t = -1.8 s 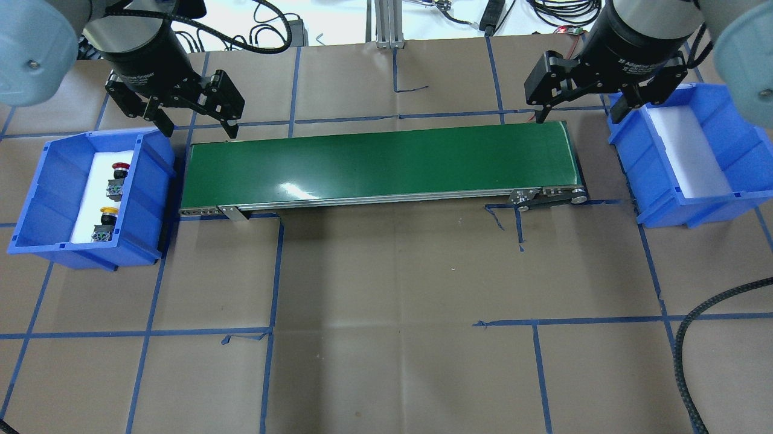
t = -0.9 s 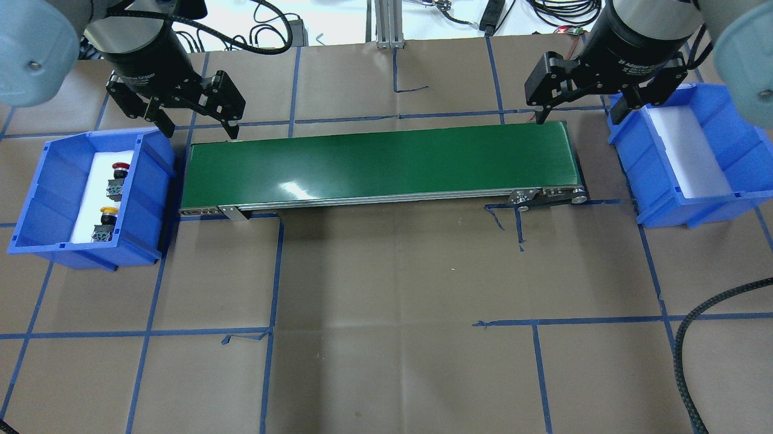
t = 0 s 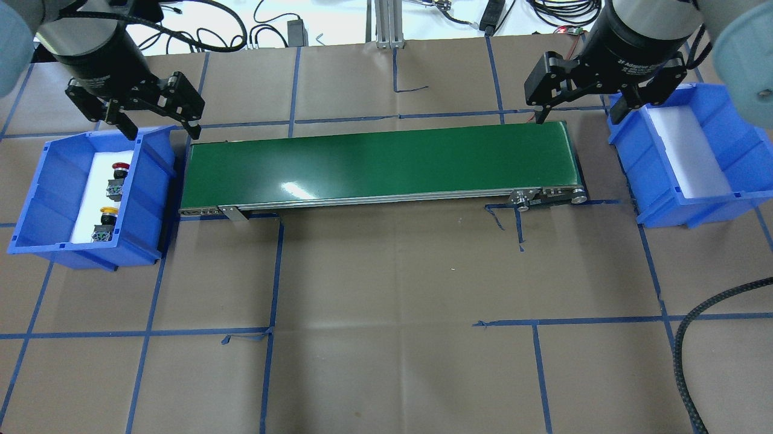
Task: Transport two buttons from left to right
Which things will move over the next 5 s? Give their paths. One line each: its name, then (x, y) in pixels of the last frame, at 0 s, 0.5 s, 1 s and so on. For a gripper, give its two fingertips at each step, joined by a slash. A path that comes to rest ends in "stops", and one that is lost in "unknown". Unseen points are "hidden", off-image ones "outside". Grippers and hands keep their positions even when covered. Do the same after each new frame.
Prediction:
robot's left gripper: (138, 133)/(197, 132) (47, 144)/(102, 141) (1, 170)/(54, 167) (30, 188)/(79, 186) (61, 201)/(106, 199) (72, 203)/(116, 201) (77, 203)/(119, 202) (81, 214)/(120, 211) (90, 220)/(129, 218) (97, 220)/(126, 217) (95, 212)/(109, 211)

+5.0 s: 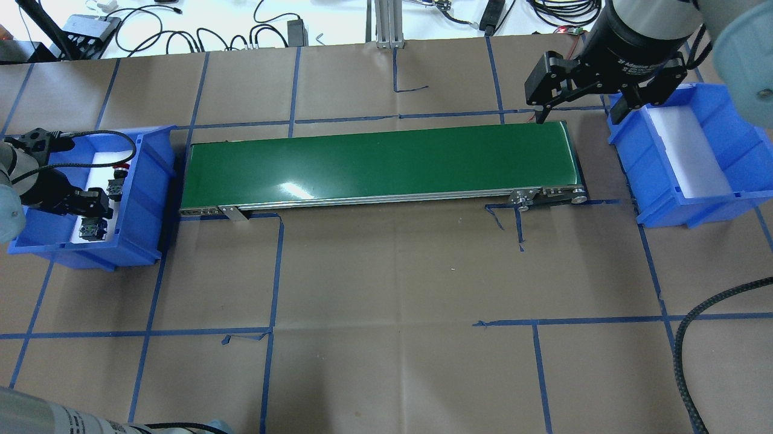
yellow-capped push button: (94, 222) (53, 203) (50, 178) (120, 158) (180, 160) (213, 169) (222, 171) (232, 170) (242, 169) (251, 168) (261, 168)
robot's left gripper: (95, 212)/(109, 211) (59, 195)/(75, 194) (51, 169)/(67, 168) (123, 143)/(139, 144) (194, 147)/(209, 148) (216, 163)/(230, 164) (217, 161)/(233, 162) (192, 141)/(234, 145) (167, 122)/(213, 126) (140, 114)/(188, 116) (73, 125)/(120, 125)

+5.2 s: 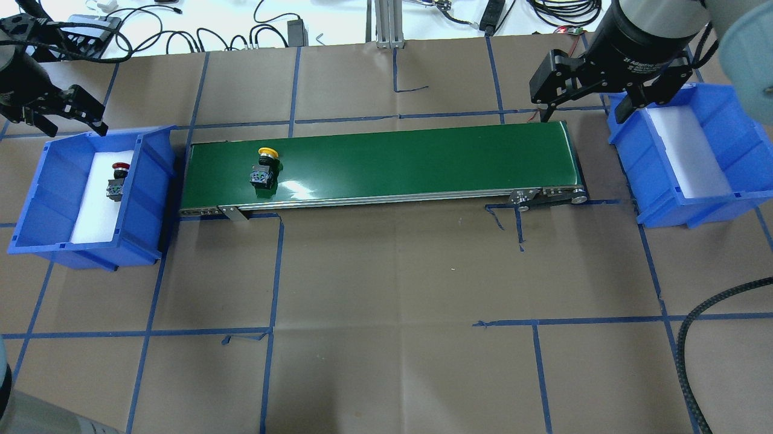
yellow-capped push button: (265, 168) (275, 166) (285, 166) (294, 165) (305, 165) (315, 164) (325, 163) (336, 163) (347, 163) (357, 162) (367, 162)
red-capped push button: (117, 181) (117, 181) (117, 181) (117, 181) (117, 181) (117, 181) (117, 181) (112, 177) (99, 167) (81, 154) (87, 149)
robot's left gripper: (54, 130)/(101, 129) (49, 141)/(94, 140) (68, 146)/(111, 145) (81, 156)/(122, 154) (92, 171)/(131, 169) (98, 178)/(136, 176) (107, 180)/(135, 179) (107, 175)/(125, 174) (93, 165)/(112, 164) (70, 151)/(91, 150) (81, 145)/(102, 144)
robot's right gripper: (546, 116)/(614, 118) (546, 116)/(614, 118) (545, 116)/(614, 118) (544, 116)/(612, 118) (544, 116)/(612, 118) (544, 117)/(612, 120) (535, 134)/(598, 136) (518, 122)/(574, 125) (508, 112)/(561, 116) (504, 113)/(555, 117) (503, 114)/(554, 118)

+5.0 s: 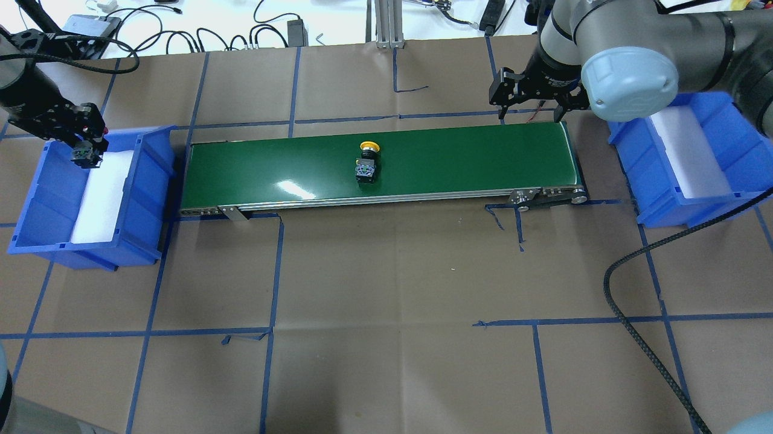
yellow-capped push button: (367, 162) (377, 161) (389, 160) (399, 159) (411, 158) (423, 158) (436, 157) (448, 155) (460, 155) (471, 155) (483, 154)
red-capped push button: (87, 149) (138, 142) (171, 143) (190, 158) (202, 165) (206, 165) (215, 164) (226, 164) (238, 163) (249, 163) (261, 162)
robot's left gripper: (81, 145)/(102, 144) (133, 136)/(154, 137) (169, 142)/(189, 143) (185, 159)/(205, 160) (195, 163)/(214, 163) (198, 163)/(217, 162) (202, 162)/(222, 162) (176, 142)/(220, 142) (164, 131)/(213, 132) (167, 119)/(225, 119) (175, 125)/(232, 125)
robot's right gripper: (503, 114)/(554, 118) (503, 115)/(554, 119) (502, 117)/(552, 121) (496, 116)/(544, 120) (485, 111)/(531, 117) (481, 108)/(526, 114) (480, 109)/(525, 115) (468, 118)/(511, 126) (466, 130)/(508, 139) (465, 138)/(507, 147) (469, 144)/(511, 151)

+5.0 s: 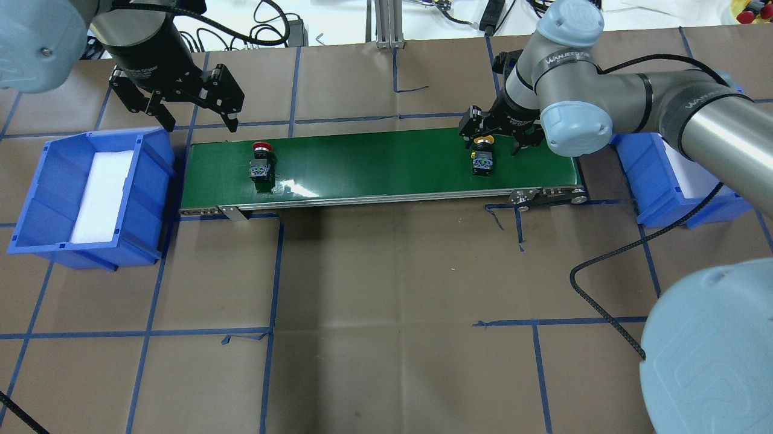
yellow-capped push button: (483, 154) (494, 154) (502, 154) (507, 154) (572, 115) (693, 91) (718, 116) (701, 152) (689, 172) (687, 177) (686, 178)
red-capped push button: (261, 162) (272, 161) (284, 161) (296, 160) (307, 159) (317, 158) (329, 157) (340, 157) (351, 156) (362, 156) (372, 155)
robot's right gripper: (469, 144)/(511, 151) (481, 149)/(522, 153) (492, 156)/(518, 158) (497, 159)/(516, 160) (546, 120)/(566, 120) (682, 90)/(702, 87) (707, 124)/(726, 120) (689, 162)/(705, 157) (673, 183)/(689, 179) (671, 188)/(688, 183) (672, 176)/(706, 167)

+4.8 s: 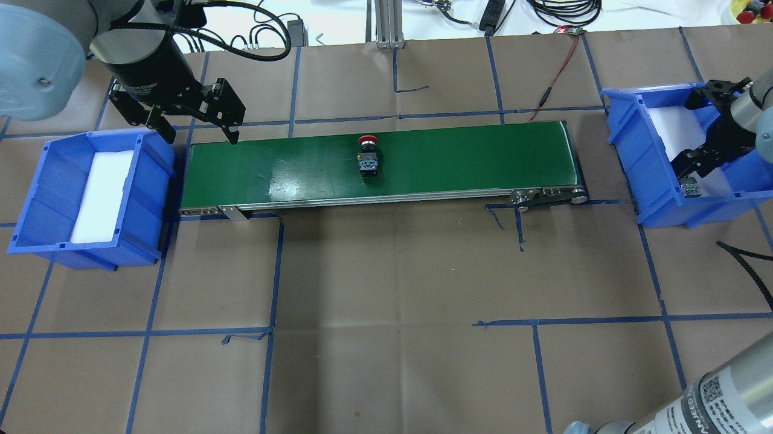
red-capped push button: (368, 156) (379, 154) (388, 154) (399, 154) (410, 153) (420, 152) (431, 152) (442, 151) (453, 150) (464, 149) (477, 149)
robot's right gripper: (670, 182)/(697, 175) (685, 159)/(725, 149) (704, 119)/(754, 114) (645, 82)/(700, 80) (561, 77)/(619, 80) (513, 94)/(568, 95) (495, 109)/(545, 111) (484, 113)/(531, 116) (478, 121)/(524, 125) (468, 128)/(513, 133) (466, 141)/(508, 145)

